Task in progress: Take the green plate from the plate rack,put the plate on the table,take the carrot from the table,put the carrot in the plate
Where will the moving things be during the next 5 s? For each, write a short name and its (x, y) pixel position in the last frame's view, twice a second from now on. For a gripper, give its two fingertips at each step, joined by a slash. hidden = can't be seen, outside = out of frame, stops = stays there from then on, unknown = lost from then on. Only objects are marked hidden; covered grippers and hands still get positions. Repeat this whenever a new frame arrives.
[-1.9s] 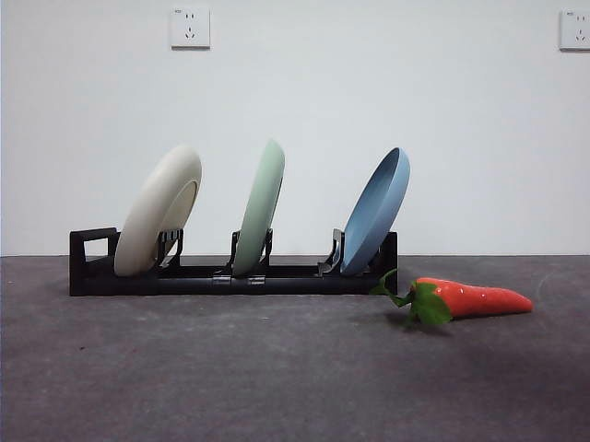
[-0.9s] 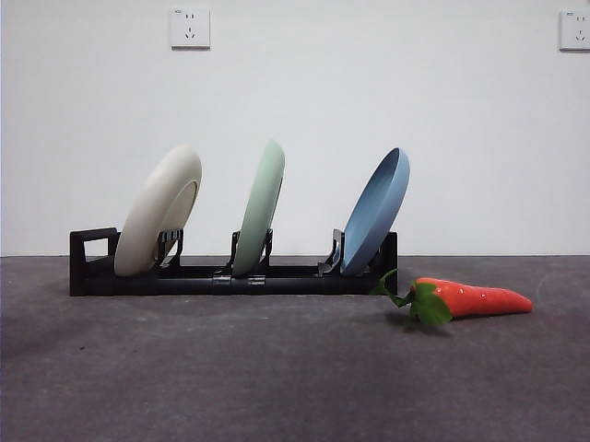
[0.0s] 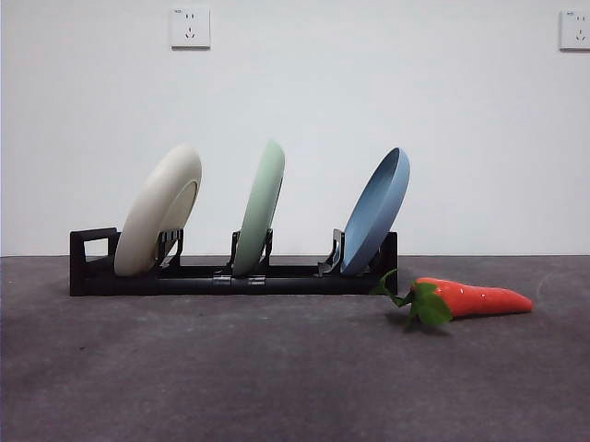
green plate: (259, 207) (259, 207) (259, 207) (259, 207) (260, 206) (270, 170) (281, 95) (231, 46) (231, 221) (256, 323) (256, 323)
left gripper: outside outside (237, 106)/(290, 73) (246, 155)/(301, 132) (271, 157)/(288, 154) (286, 125)/(295, 126) (297, 41)/(307, 43) outside (257, 258)/(259, 270) (263, 344)/(265, 367) (275, 352)/(281, 396)

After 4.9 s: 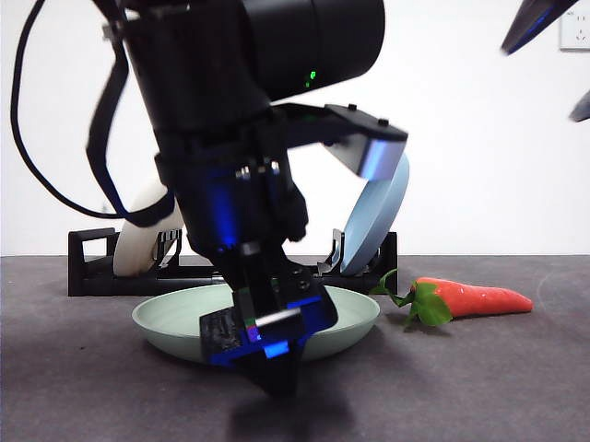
orange carrot with green leaves: (458, 300) (458, 300) (458, 300) (460, 301) (444, 267) (324, 246) (260, 294) (257, 308) stops
right gripper: (503, 52)/(570, 118) (462, 164)/(493, 170) (446, 262)/(457, 248) (435, 313)/(439, 291) (414, 274)/(424, 257) (295, 250)/(310, 234) (234, 304)/(251, 285) (242, 205)/(296, 205) (414, 47)/(474, 99) outside outside

